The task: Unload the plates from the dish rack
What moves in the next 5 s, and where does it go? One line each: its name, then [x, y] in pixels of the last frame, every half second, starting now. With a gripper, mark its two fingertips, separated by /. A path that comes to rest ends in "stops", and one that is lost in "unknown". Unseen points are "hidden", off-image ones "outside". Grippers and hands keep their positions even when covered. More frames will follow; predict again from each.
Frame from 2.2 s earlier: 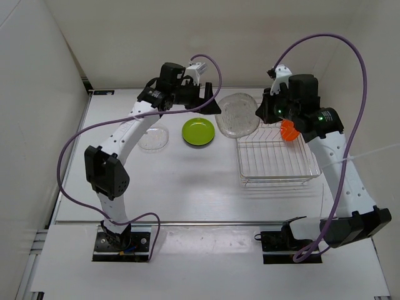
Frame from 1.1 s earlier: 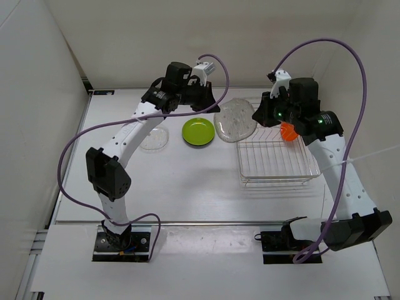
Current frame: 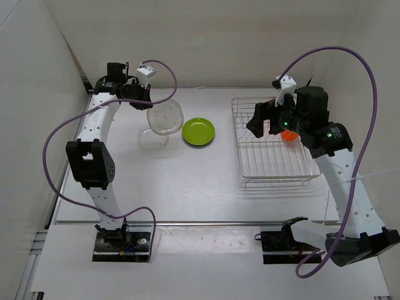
clear greyish glass plate: [165, 117] [151, 122] [147, 127] [150, 131] [151, 132] stops
robot's left gripper: [153, 106]/[153, 106] [138, 109]/[138, 109] [136, 114]/[136, 114] [140, 120]/[140, 120] [140, 120]/[142, 120] [141, 117]/[146, 121] [125, 103]/[142, 110] [112, 108]/[134, 114] [112, 113]/[135, 119] [115, 116]/[136, 121] [115, 116]/[137, 121]
robot's right gripper: [247, 124]/[267, 117] [247, 125]/[267, 118] [251, 125]/[272, 118] [256, 126]/[277, 119] [256, 126]/[277, 119] [258, 126]/[279, 119] [278, 125]/[302, 122] [300, 120]/[317, 118] [303, 118]/[312, 117] [303, 121]/[305, 121] [303, 121]/[303, 121]

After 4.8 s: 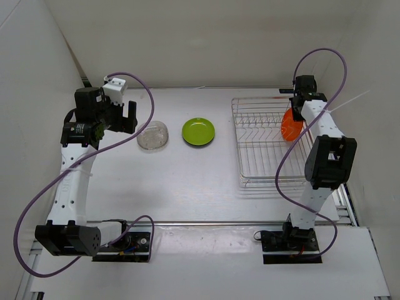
orange plate: [291, 124] [299, 120] [283, 101] [265, 109] [247, 118] [235, 119] [198, 111] [195, 120] [196, 125] [198, 129] [198, 131]
robot's left gripper: [115, 116]/[137, 121] [116, 115]/[138, 120] [151, 101]/[170, 109] [214, 111]/[226, 125] [224, 114]/[228, 118] [222, 113]/[223, 114] [186, 109]/[187, 109] [184, 116]/[184, 116] [187, 119]/[188, 120] [181, 121]/[193, 124] [172, 111]/[189, 116]
robot's right gripper: [303, 120]/[303, 120] [310, 116]/[310, 116] [303, 98]/[303, 98] [265, 110]/[265, 110] [261, 115]/[261, 115] [250, 125]/[265, 118] [258, 122]/[278, 116] [258, 122]/[278, 116] [258, 122]/[278, 116] [258, 123]/[278, 116] [263, 123]/[284, 117]

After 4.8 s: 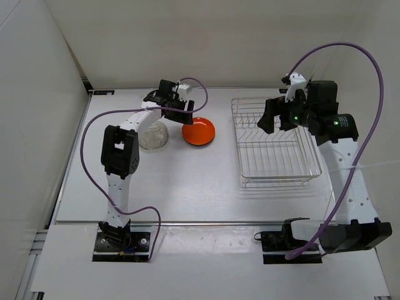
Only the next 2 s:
robot's left gripper: [179, 120]/[193, 123] [145, 86]/[166, 90] [88, 113]/[111, 111] [82, 122]/[104, 118] [82, 120]/[104, 115]
robot's right gripper: [259, 123]/[279, 117] [272, 121]/[296, 117] [306, 118]/[332, 120] [313, 119]/[339, 122] [311, 121]/[338, 123]

